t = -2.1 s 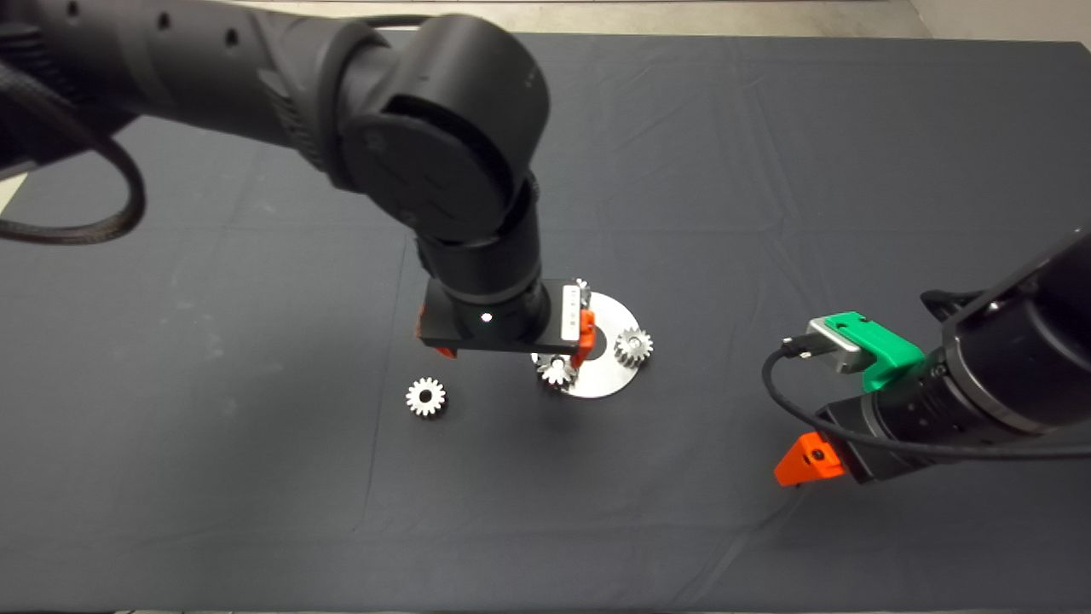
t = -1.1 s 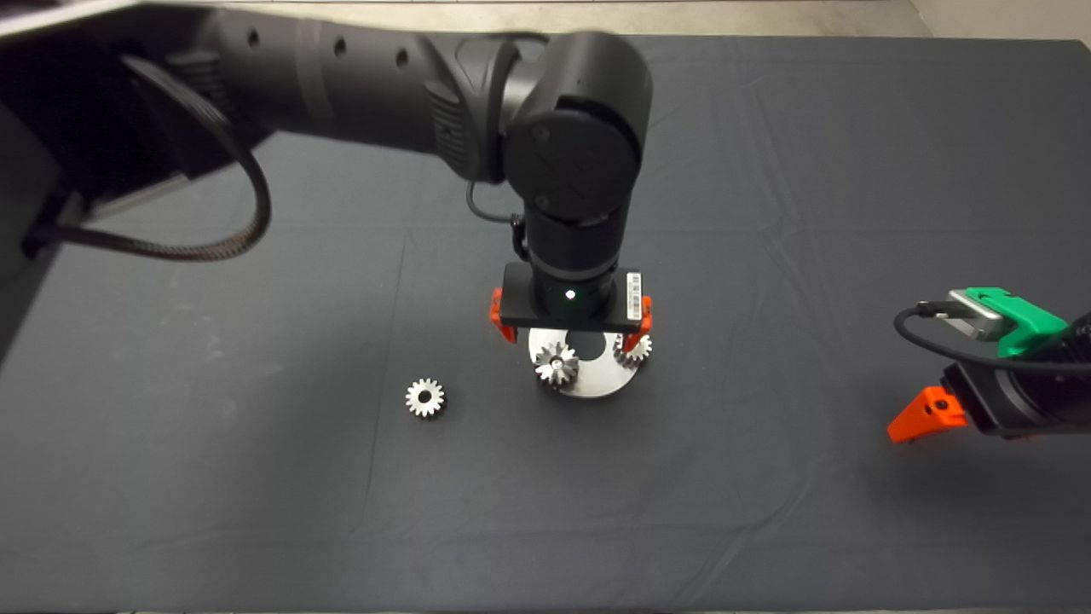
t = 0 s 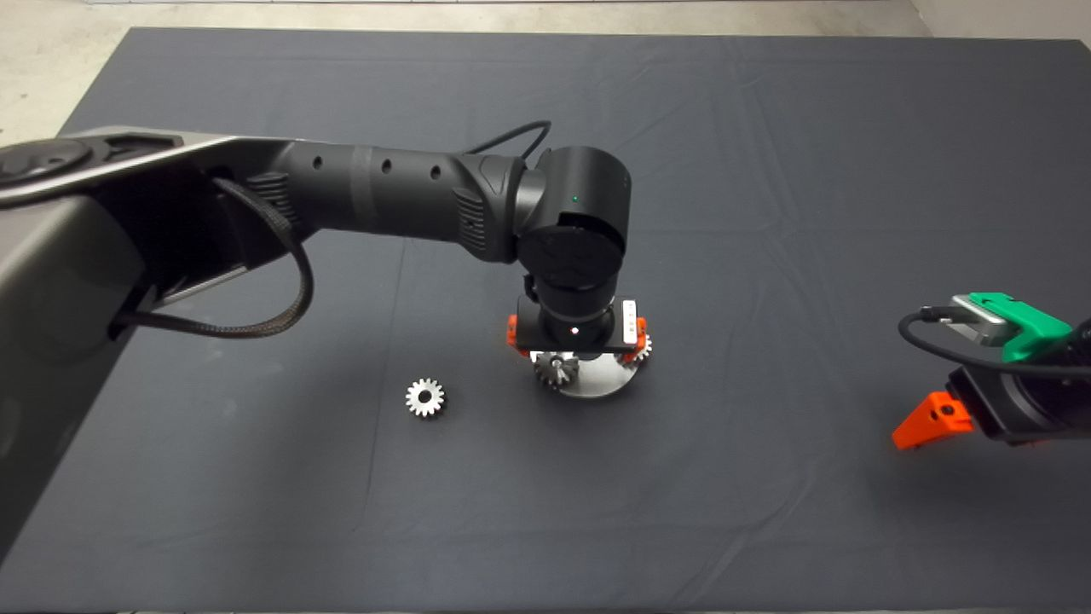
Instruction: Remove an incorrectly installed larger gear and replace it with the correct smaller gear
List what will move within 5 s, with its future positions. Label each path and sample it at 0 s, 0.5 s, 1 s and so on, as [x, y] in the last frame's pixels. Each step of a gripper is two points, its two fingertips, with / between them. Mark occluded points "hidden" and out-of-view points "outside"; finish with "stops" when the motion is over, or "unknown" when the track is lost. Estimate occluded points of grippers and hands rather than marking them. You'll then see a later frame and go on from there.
left gripper: [525, 355]/[626, 360] [500, 360]/[595, 362] [502, 366]/[590, 367] [518, 372]/[597, 373] [534, 379]/[605, 379] [527, 373]/[595, 373] [520, 367]/[585, 368] [523, 370]/[581, 370] [531, 377]/[582, 377] stops

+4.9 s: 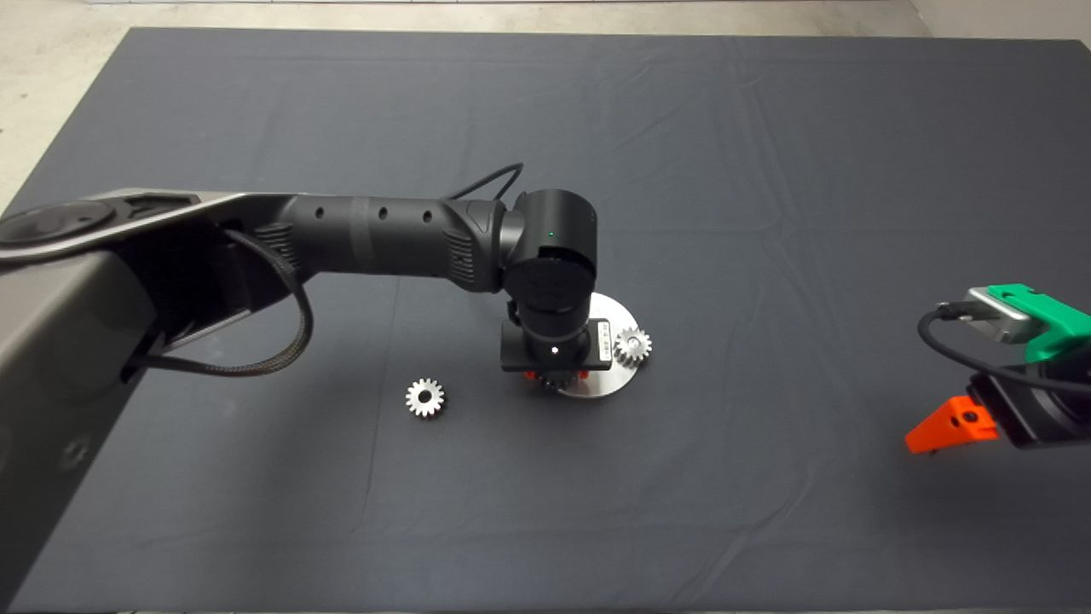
large metal gear: [556, 367] [549, 355] [542, 344] [498, 332] [310, 326] [239, 339] [305, 342] [368, 336] [357, 327] [357, 324] [372, 336]
left gripper: [534, 377]/[580, 377] [526, 362]/[573, 363] [519, 348]/[567, 349] [474, 335]/[523, 335] [285, 335]/[336, 325] [210, 349]/[267, 336] [277, 349]/[331, 339] [343, 341]/[394, 334] [332, 332]/[383, 325] [321, 327]/[375, 320] [313, 333]/[374, 325]

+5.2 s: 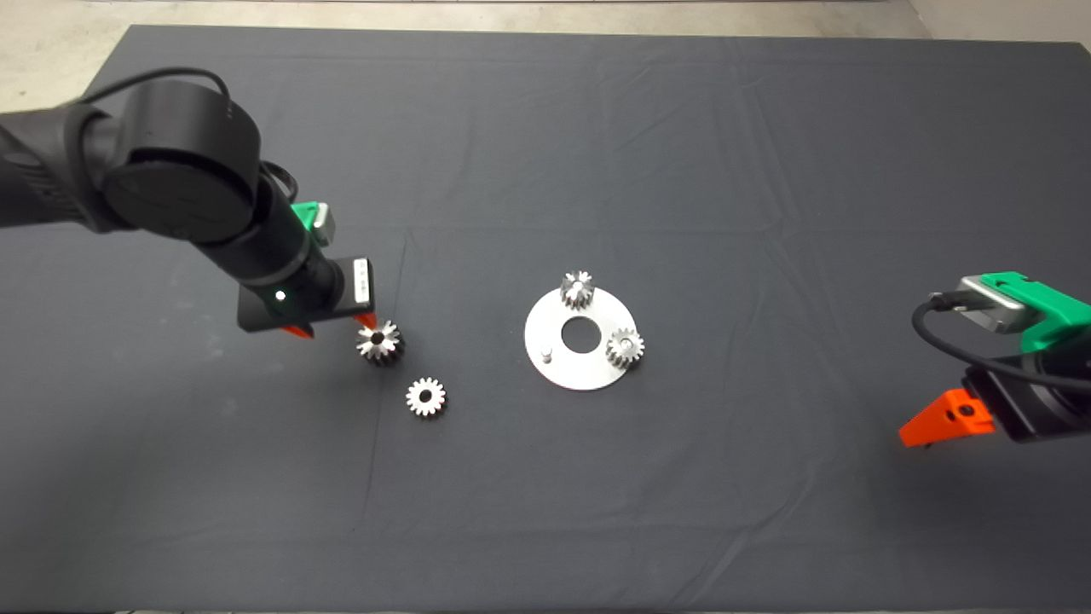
left gripper: [310, 336]/[373, 327] [382, 394]/[450, 384] [395, 401]/[463, 388] [384, 389]/[461, 375] [371, 389]/[455, 374] [372, 394]/[456, 378] [378, 398]/[459, 382] [384, 402]/[463, 386] stops
right gripper: [900, 437]/[909, 447] [884, 429]/[893, 439] stops

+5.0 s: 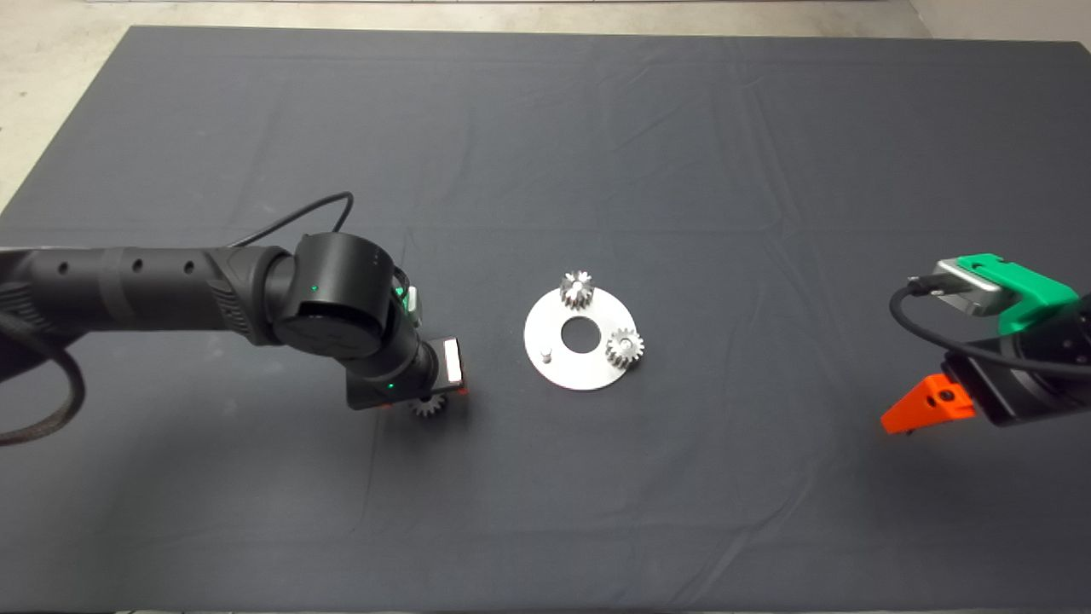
small metal gear: [426, 397] [426, 397] [426, 397] [426, 397] [426, 397] [426, 397] [426, 397] [426, 397] [429, 396] [450, 384] [473, 372]
left gripper: [389, 406]/[462, 392] [391, 407]/[464, 397] [388, 401]/[460, 391] [382, 398]/[451, 386] [389, 414]/[457, 402] [393, 416]/[459, 403] [398, 410]/[455, 400] [404, 406]/[450, 399] [408, 404]/[451, 396] [426, 387]/[473, 382] [448, 371]/[497, 368]

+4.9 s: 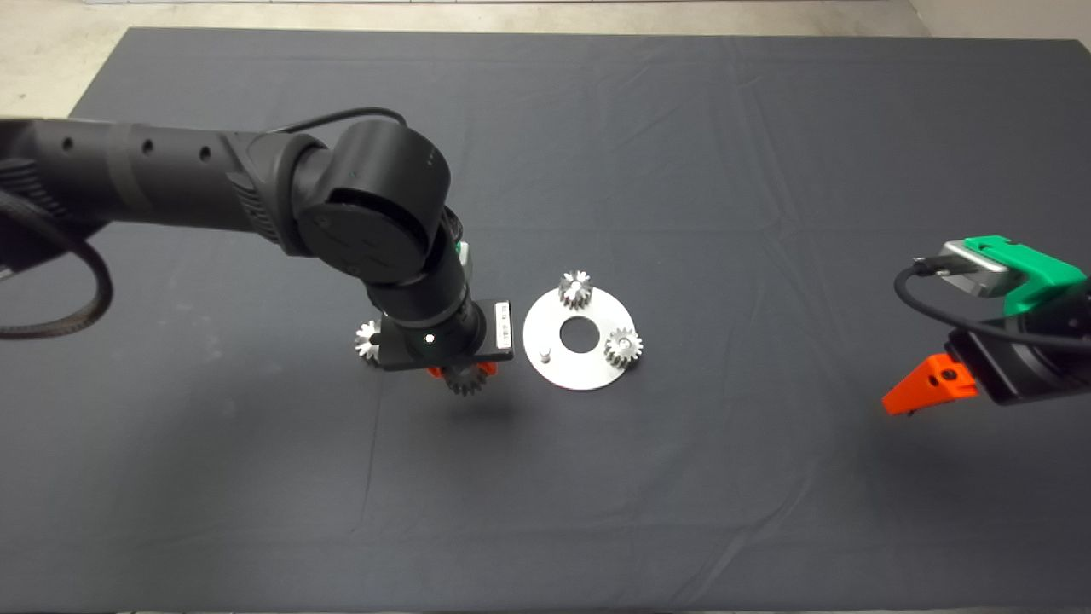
small metal gear: [465, 375] [494, 362] [522, 348] [548, 338] [542, 360] [542, 361] [543, 357] [545, 352] [545, 347] [544, 342] [538, 341]
left gripper: [440, 375]/[489, 372] [469, 360]/[518, 358] [499, 344]/[546, 344] [526, 331]/[572, 333] [520, 360]/[564, 360] [520, 363]/[564, 363] [522, 358]/[565, 358] [524, 352]/[567, 352] [525, 347]/[568, 347] [524, 342]/[566, 342] [518, 342]/[561, 342]

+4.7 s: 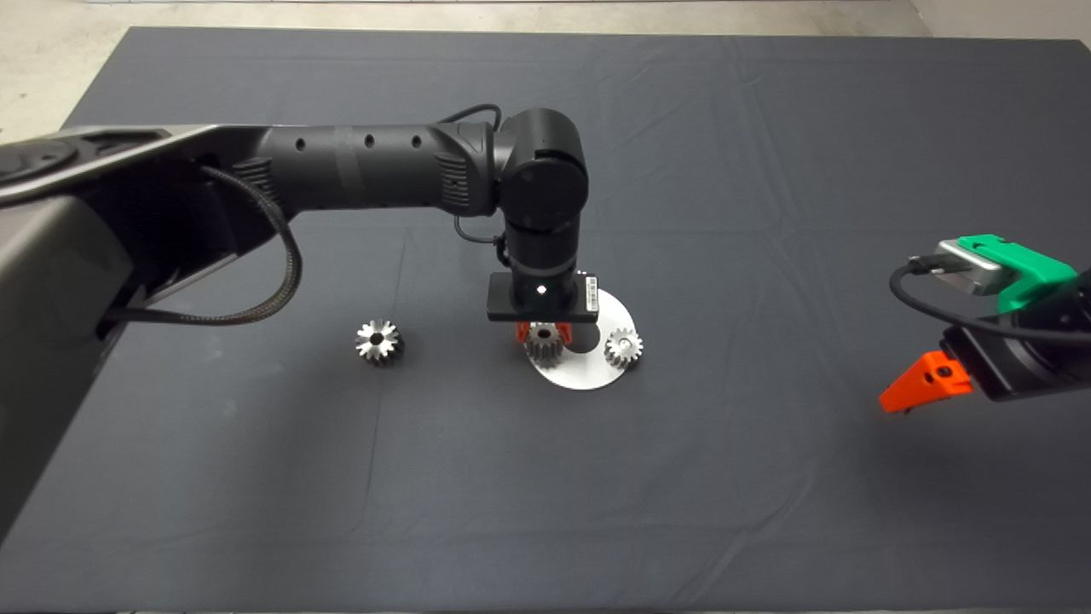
small metal gear: [544, 339] [534, 343] [524, 346] [516, 350] [534, 352] [542, 346] [545, 346] [545, 348] [545, 349] [547, 352] [549, 362]
left gripper: [523, 339]/[566, 339] [513, 343]/[556, 343] [504, 348]/[546, 348] [496, 352]/[538, 352] [512, 350]/[556, 349] [521, 341]/[565, 339] [524, 341]/[569, 337] [523, 345]/[568, 341] [523, 346]/[567, 343] [524, 350]/[569, 345] [528, 361]/[572, 355]
right gripper: [878, 403]/[886, 413] [876, 403]/[885, 413] [874, 403]/[883, 413] [873, 403]/[881, 413] [873, 403]/[881, 413] [873, 403]/[881, 413] [870, 400]/[878, 410] [866, 390]/[874, 400] [864, 380]/[872, 391] [863, 374]/[871, 384] [863, 368]/[871, 378]

